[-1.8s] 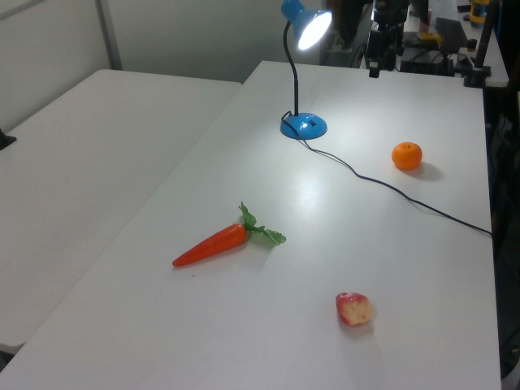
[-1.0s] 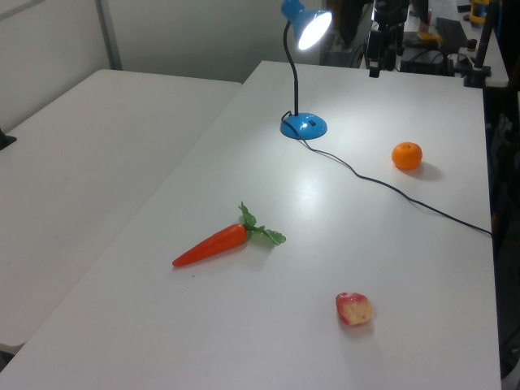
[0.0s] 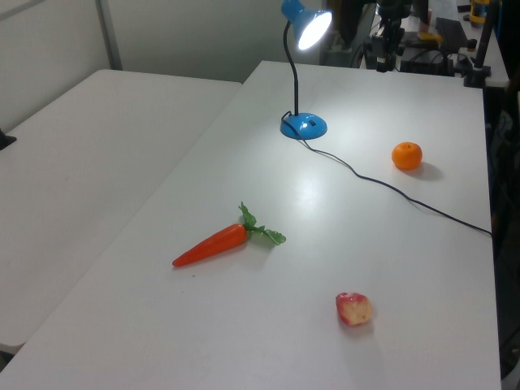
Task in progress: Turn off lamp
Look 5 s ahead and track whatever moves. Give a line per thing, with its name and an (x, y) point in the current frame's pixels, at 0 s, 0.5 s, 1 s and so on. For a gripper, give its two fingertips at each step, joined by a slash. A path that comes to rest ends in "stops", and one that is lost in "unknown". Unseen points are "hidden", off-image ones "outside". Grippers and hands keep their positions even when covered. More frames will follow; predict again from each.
gripper: (383, 72)/(381, 73) (378, 70)/(378, 70) (371, 69)/(371, 69) (360, 74)/(360, 74) (346, 84)/(346, 85) (334, 89)/(333, 89) (321, 97)/(321, 97) (315, 105)/(315, 105) (315, 109)/(314, 109) (315, 116)/(315, 116) (314, 118)/(314, 118)

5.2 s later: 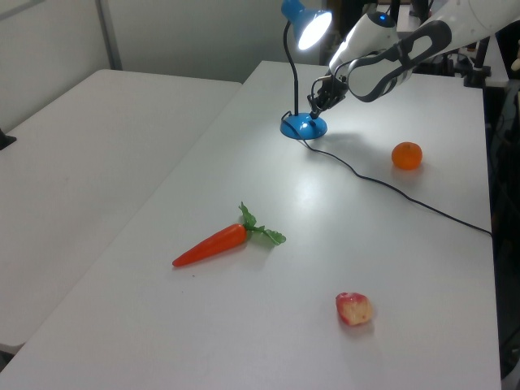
gripper: (313, 117)/(312, 117) (312, 119)/(311, 119) (312, 121)/(312, 121) (311, 121)/(311, 121) (311, 122)/(311, 122) (311, 122)/(311, 122) (311, 122)/(311, 122) (318, 117)/(318, 117) (334, 102)/(334, 102) (358, 86)/(358, 86) (372, 83)/(362, 88)

